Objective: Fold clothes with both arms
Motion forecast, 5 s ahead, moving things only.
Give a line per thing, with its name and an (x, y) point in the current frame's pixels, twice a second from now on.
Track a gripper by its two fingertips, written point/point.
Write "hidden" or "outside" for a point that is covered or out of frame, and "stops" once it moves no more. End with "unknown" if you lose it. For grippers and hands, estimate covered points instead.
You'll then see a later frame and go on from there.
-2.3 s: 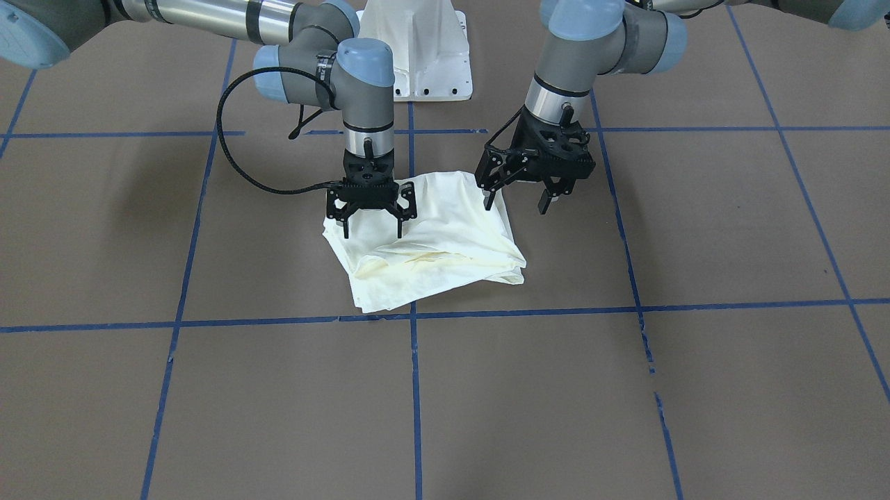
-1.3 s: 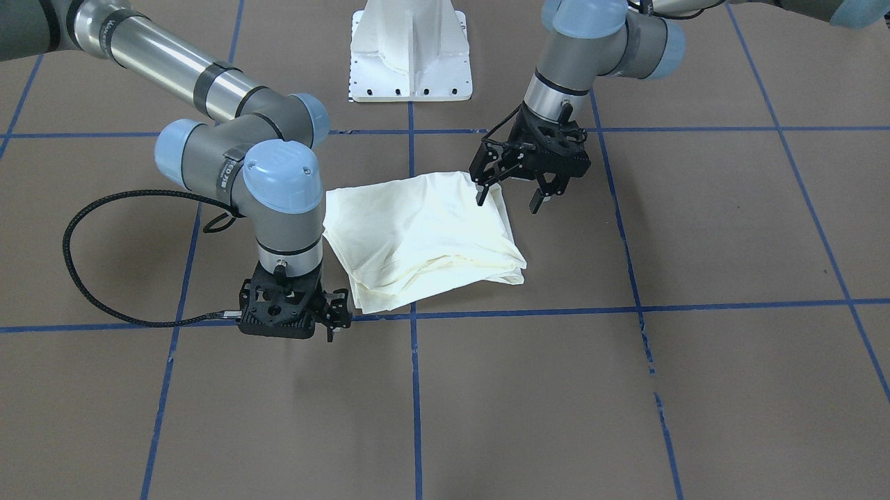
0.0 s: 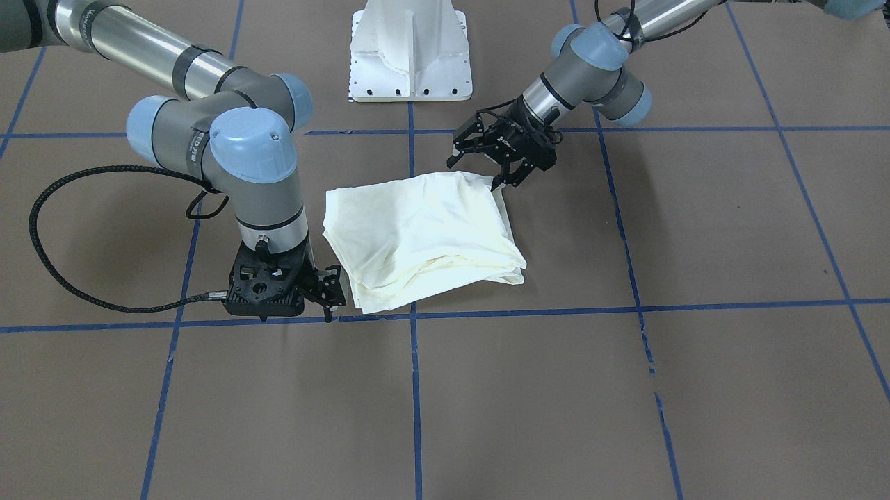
robot's left gripper: (484, 192)/(449, 168) (483, 193)/(449, 168) (482, 189)/(448, 166) (473, 167)/(443, 142) (469, 148)/(440, 122) (481, 138)/(453, 110) (461, 154)/(435, 136) (459, 158)/(433, 144) (462, 163)/(436, 152) (456, 156)/(430, 142) (479, 183)/(447, 171)

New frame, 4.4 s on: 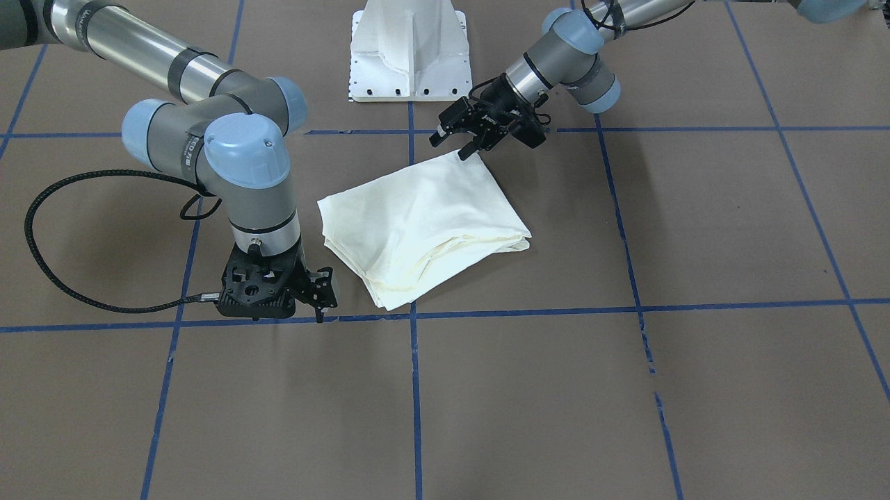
robot's left gripper: (458, 159)/(432, 145) (470, 174)/(440, 161) (513, 201)/(473, 192) (536, 217)/(492, 210) (543, 237)/(498, 231) (528, 231)/(484, 224) (535, 236)/(490, 229) (565, 263)/(518, 261) (586, 275)/(535, 268) (594, 271)/(541, 259) (594, 270)/(541, 259)
robot's right gripper: (318, 319)/(259, 317) (317, 320)/(260, 320) (317, 320)/(260, 321) (318, 319)/(261, 320) (317, 319)/(261, 320) (318, 319)/(261, 320) (318, 319)/(261, 320) (319, 319)/(263, 320) (353, 304)/(297, 305) (413, 274)/(369, 277) (405, 282)/(372, 283)

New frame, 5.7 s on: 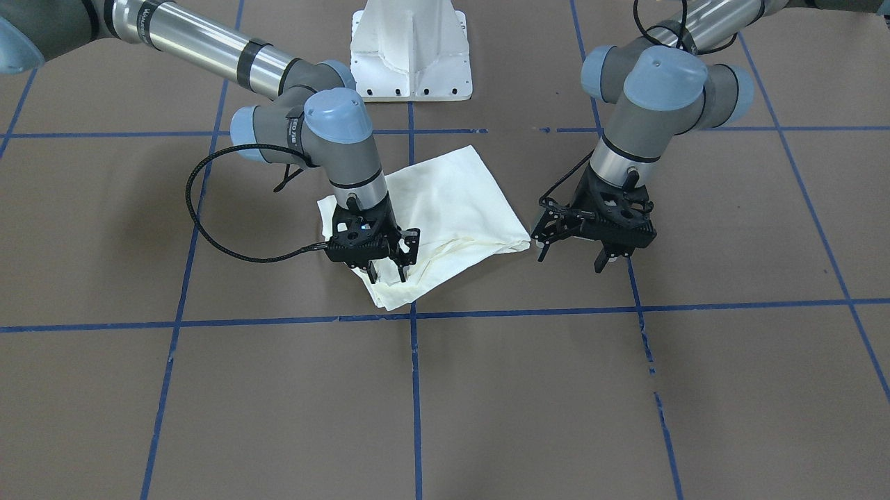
cream folded garment: (423, 226) (420, 228) (417, 229) (400, 238) (388, 244) (388, 244) (388, 244) (388, 244) (391, 246) (394, 248) (398, 250)
robot's left gripper: (594, 270)/(541, 259) (594, 270)/(541, 259) (593, 269)/(541, 259) (591, 268)/(539, 258) (589, 268)/(537, 258) (554, 260)/(507, 254) (509, 286)/(476, 285) (484, 283)/(459, 281) (476, 284)/(463, 284) (481, 286)/(481, 286) (493, 289)/(493, 289)
robot's right gripper: (403, 280)/(374, 281) (376, 283)/(375, 283) (361, 283)/(360, 283) (306, 271)/(305, 271) (325, 272)/(302, 270) (310, 273)/(253, 277) (290, 271)/(231, 277) stops

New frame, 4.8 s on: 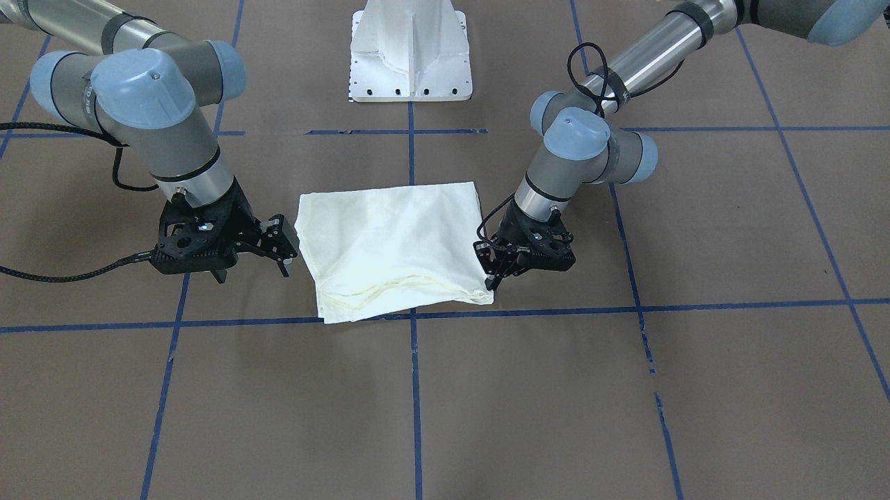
robot's left gripper: (489, 288)/(489, 288) (511, 296)/(502, 296) (604, 284)/(554, 275) (749, 254)/(689, 238) outside/(858, 215) outside outside outside stops
robot's right gripper: (285, 273)/(226, 278) (283, 273)/(224, 278) (261, 276)/(202, 281) (101, 283)/(28, 296) outside outside outside stops

